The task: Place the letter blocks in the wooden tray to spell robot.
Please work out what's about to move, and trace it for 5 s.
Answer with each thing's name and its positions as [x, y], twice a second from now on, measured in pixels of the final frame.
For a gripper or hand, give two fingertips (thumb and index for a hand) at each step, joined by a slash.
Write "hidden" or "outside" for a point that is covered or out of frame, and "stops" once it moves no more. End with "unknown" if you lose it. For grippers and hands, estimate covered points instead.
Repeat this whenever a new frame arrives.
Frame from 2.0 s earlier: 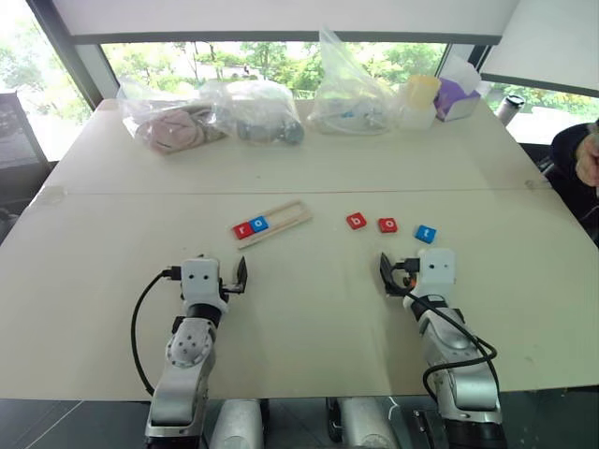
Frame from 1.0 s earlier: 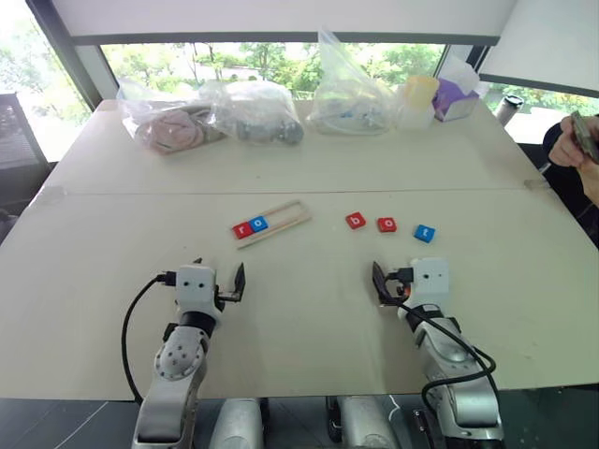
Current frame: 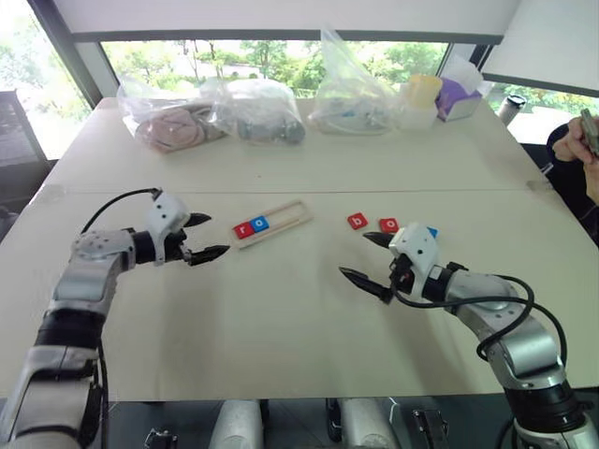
wooden tray: [271, 224] [271, 224] [271, 224] [271, 225] [271, 225] [273, 228] [299, 250] [324, 279] [332, 286] [332, 284] [321, 284]
red letter r block: [243, 230] [243, 230] [244, 230] [244, 231] [244, 231] [246, 233] [267, 251] [292, 274] [300, 280] [300, 281] [288, 282]
blue letter o block: [258, 224] [258, 224] [259, 224] [260, 225] [260, 225] [262, 228] [284, 248] [311, 274] [319, 281] [319, 281] [306, 281]
smartphone: [591, 133] [587, 138] [587, 139] [586, 140] [585, 141] [587, 137] [593, 144] [594, 144] [594, 144] [594, 144] [575, 141]
left gripper: [212, 218]/[230, 247] [232, 214]/[243, 243] [237, 217]/[250, 245] [239, 218]/[253, 246] [241, 220]/[256, 248] [244, 224]/[256, 248] [268, 239]/[273, 268] [296, 262]/[297, 295] [304, 266]/[305, 302] [304, 265]/[306, 303] [282, 264]/[284, 303]
right gripper: [339, 268]/[362, 235] [336, 279]/[361, 246] [339, 280]/[365, 247] [341, 277]/[367, 244] [342, 274]/[369, 240] [342, 274]/[369, 240] [344, 271]/[371, 239] [350, 270]/[377, 238] [351, 270]/[379, 237] [350, 268]/[378, 235] [346, 263]/[375, 232]
hand on the left: [576, 123]/[590, 156] [574, 132]/[581, 165] [573, 133]/[582, 166] [570, 134]/[581, 166] [568, 135]/[580, 166] [568, 134]/[580, 148] [585, 143]/[594, 171] [585, 142]/[594, 169] [585, 141]/[594, 169] [585, 141]/[594, 169] [559, 130]/[570, 161]
hand on the right: [587, 166]/[597, 154] [585, 155]/[596, 152] [585, 160]/[596, 154] [584, 166]/[595, 157] [583, 170]/[594, 159] [575, 174]/[591, 161] outside outside outside outside [573, 165]/[590, 160]

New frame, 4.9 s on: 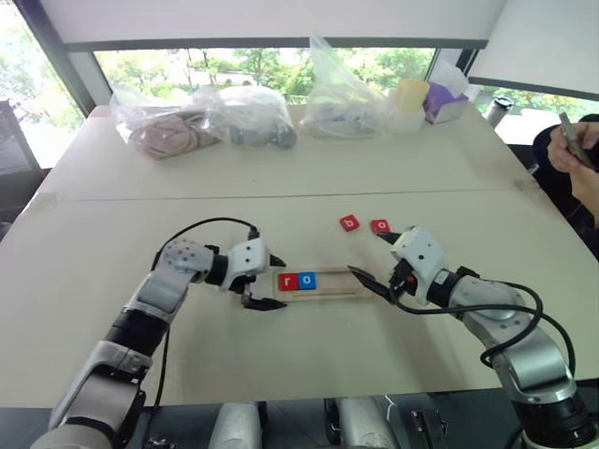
red letter b block: [349, 223] [345, 221] [347, 221] [347, 222] [346, 222] [383, 241] [396, 269] [402, 282] [402, 283] [402, 283] [398, 278]
left gripper: [286, 266]/[287, 305] [251, 252]/[261, 288] [249, 228]/[267, 260] [257, 220]/[279, 251] [260, 222]/[282, 253] [274, 236]/[291, 271] [280, 242]/[296, 278] [280, 238]/[297, 274] [281, 237]/[299, 272] [279, 240]/[297, 275] [269, 250]/[283, 289]
right gripper: [347, 266]/[375, 234] [340, 249]/[370, 220] [325, 229]/[357, 209] [324, 224]/[353, 209] [335, 225]/[355, 217] [371, 243]/[391, 236] [385, 270]/[407, 260] [387, 280]/[412, 266] [399, 298]/[410, 267] [402, 304]/[405, 265] [395, 290]/[396, 267]
hand on the left: [560, 133]/[572, 163] [551, 109]/[560, 146] outside outside outside outside outside outside outside outside outside
hand on the right: [574, 166]/[591, 160] [567, 152]/[590, 159] [565, 154]/[591, 164] [564, 157]/[591, 166] [564, 152]/[591, 163] stops

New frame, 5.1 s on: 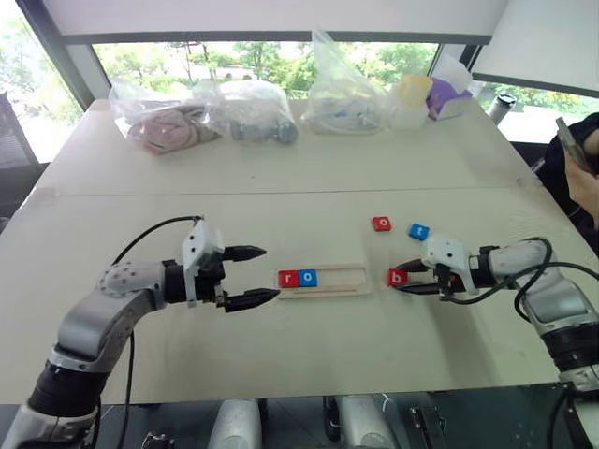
red letter b block: [397, 277] [343, 282] [333, 274] [330, 275] stops
red letter o block: [381, 224] [381, 224] [381, 224] [381, 224] [381, 224] [381, 224] [381, 224] [386, 229] [405, 259] [414, 280] [416, 282]
right gripper: [394, 287]/[395, 268] [341, 292]/[341, 271] [332, 284]/[330, 265] [329, 286]/[328, 265] [329, 278]/[332, 257] [345, 240]/[364, 220] [358, 224]/[385, 208] [369, 230]/[396, 221] [395, 261]/[416, 254] [403, 280]/[424, 274] [390, 286]/[411, 252]

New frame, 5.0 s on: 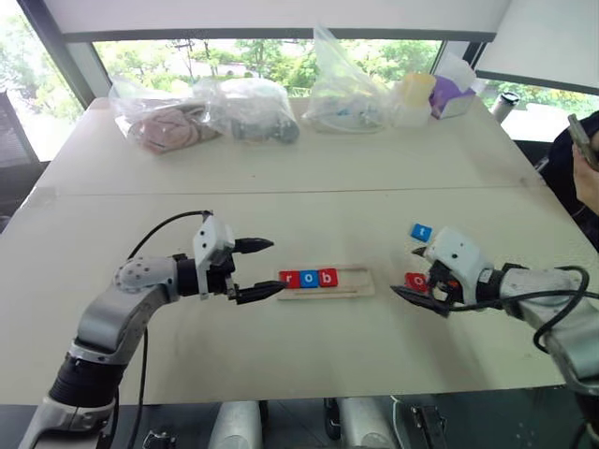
red letter o block: [416, 282] [416, 282] [412, 276] [363, 268] [355, 272] [351, 277] stops
left gripper: [275, 243]/[288, 283] [277, 243]/[291, 283] [274, 243]/[289, 283] [276, 245]/[291, 285] [277, 252]/[292, 294] [278, 255]/[292, 297] [279, 255]/[293, 297] [279, 254]/[294, 296] stops
right gripper: [390, 286]/[411, 252] [411, 299]/[414, 261] [409, 287]/[412, 267] [361, 279]/[361, 257] [353, 283]/[353, 262] [350, 289]/[348, 264] [349, 297]/[342, 254] [346, 290]/[341, 250] [346, 287]/[343, 246] [358, 285]/[355, 244] [355, 285]/[350, 245]
hand on the left: outside outside outside outside outside outside outside [576, 116]/[582, 137] [567, 125]/[571, 142] [561, 125]/[566, 143] [563, 128]/[567, 145]

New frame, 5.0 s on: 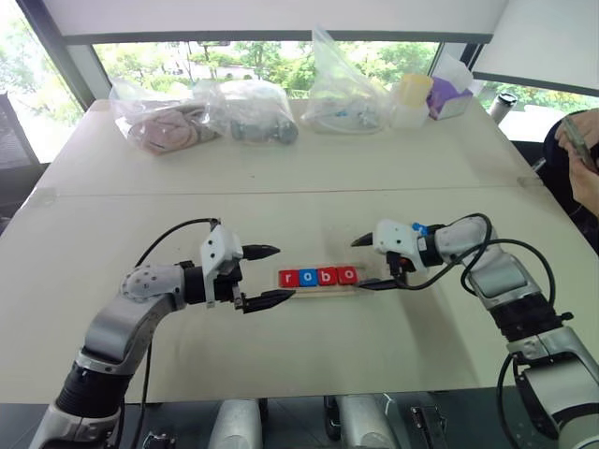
blue letter t block: [420, 231] [420, 231] [420, 231] [420, 231] [420, 231] [420, 231] [416, 231] [416, 230] [415, 226] [413, 251] [410, 271]
left gripper: [281, 251]/[296, 292] [282, 251]/[296, 292] [282, 251]/[297, 293] [283, 251]/[298, 293] [284, 250]/[299, 292] [285, 250]/[300, 291] [287, 247]/[302, 288] [293, 250]/[307, 291] [292, 249]/[306, 290] stops
right gripper: [355, 285]/[350, 245] [354, 282]/[351, 243] [353, 280]/[353, 241] [354, 274]/[359, 238] [376, 254]/[393, 232] [398, 235]/[427, 227] [397, 231]/[430, 227] [401, 232]/[427, 228] [402, 231]/[425, 227] [398, 258]/[421, 247] [390, 283]/[413, 262]
hand on the left: [563, 128]/[567, 145] [561, 129]/[567, 145] [560, 129]/[566, 146] [560, 128]/[567, 145] [563, 122]/[571, 139] [567, 116]/[575, 134] [561, 114]/[567, 130] [559, 114]/[566, 130] [558, 114]/[566, 130] [565, 115]/[573, 132] [565, 116]/[574, 132]

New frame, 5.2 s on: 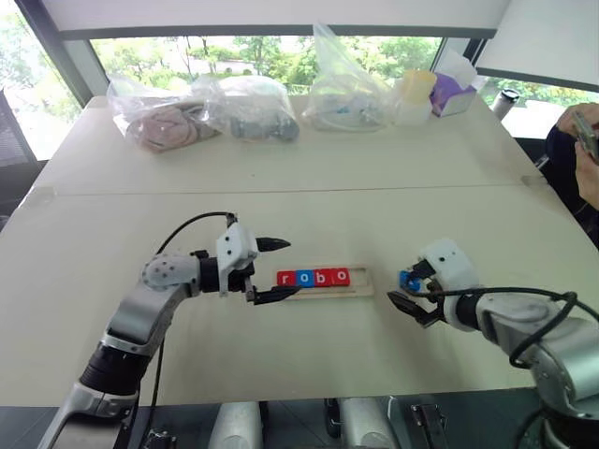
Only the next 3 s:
blue letter t block: [409, 280] [410, 280] [405, 278] [389, 273] [364, 275] [361, 274] [359, 274]
left gripper: [291, 244]/[302, 287] [298, 239]/[306, 286] [303, 234]/[308, 284] stops
right gripper: [387, 293]/[410, 268] [399, 302]/[413, 265] [399, 291]/[409, 260] [385, 284]/[389, 263] [361, 285]/[363, 264] [357, 284]/[360, 264] [357, 284]/[358, 264]
hand on the left: [565, 116]/[575, 133] [575, 102]/[582, 121] [577, 96]/[582, 117] [571, 100]/[578, 119] [563, 121]/[571, 137] stops

